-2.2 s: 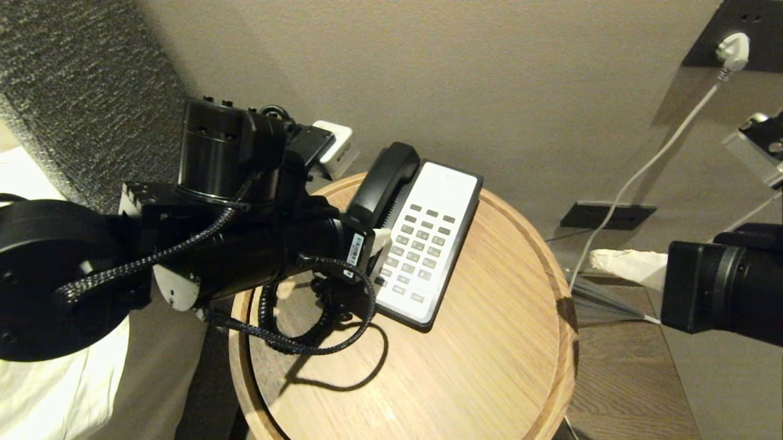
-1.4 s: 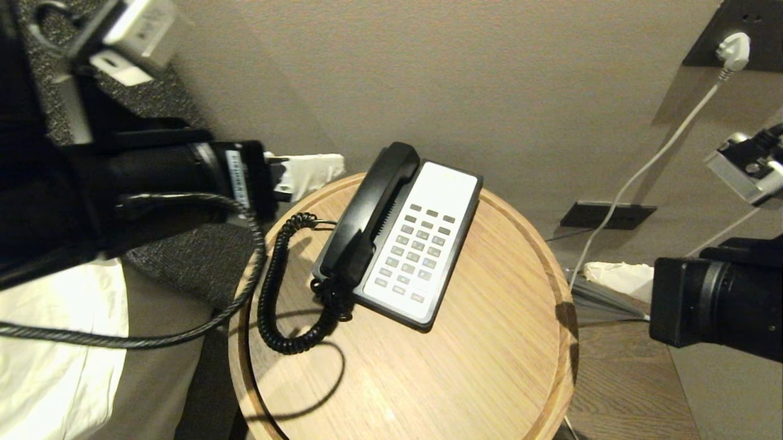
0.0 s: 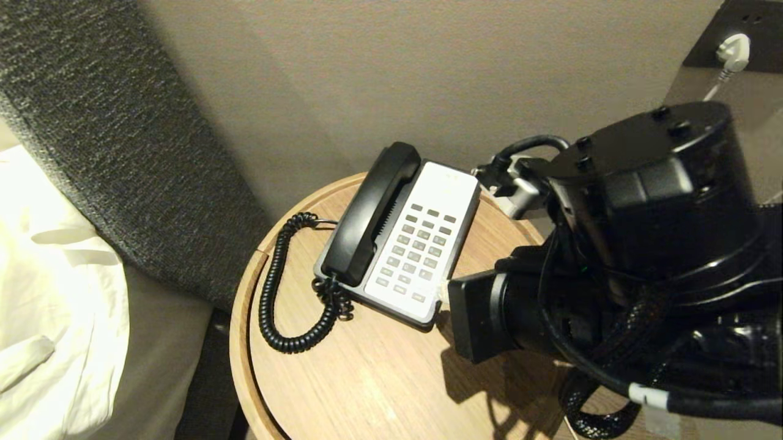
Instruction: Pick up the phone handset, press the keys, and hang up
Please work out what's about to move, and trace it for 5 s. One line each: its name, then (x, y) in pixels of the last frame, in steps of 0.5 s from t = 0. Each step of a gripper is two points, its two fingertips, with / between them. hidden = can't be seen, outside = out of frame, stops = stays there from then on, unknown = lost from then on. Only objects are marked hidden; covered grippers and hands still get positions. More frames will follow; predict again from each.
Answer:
right gripper: (437, 296)/(438, 288) (423, 299)/(424, 292) (418, 298)/(420, 291) (418, 297)/(420, 290) (419, 298)/(420, 291) (418, 297)/(420, 289) (415, 296)/(416, 288) (415, 294)/(416, 287) (418, 289)/(419, 282) (415, 293)/(417, 286) (415, 296)/(416, 289)

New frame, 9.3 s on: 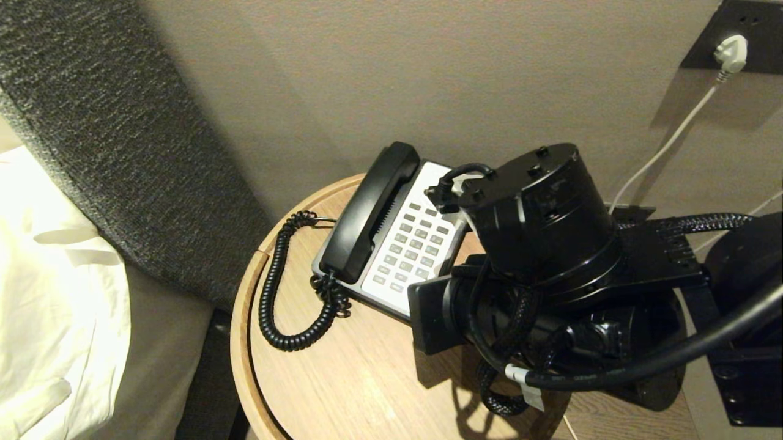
right gripper: (416, 297)/(417, 290) (420, 280)/(421, 272) (424, 262)/(425, 255) (433, 247)/(434, 240) (464, 248)/(465, 241) (504, 250)/(505, 242) (690, 238)/(692, 230) outside outside outside outside

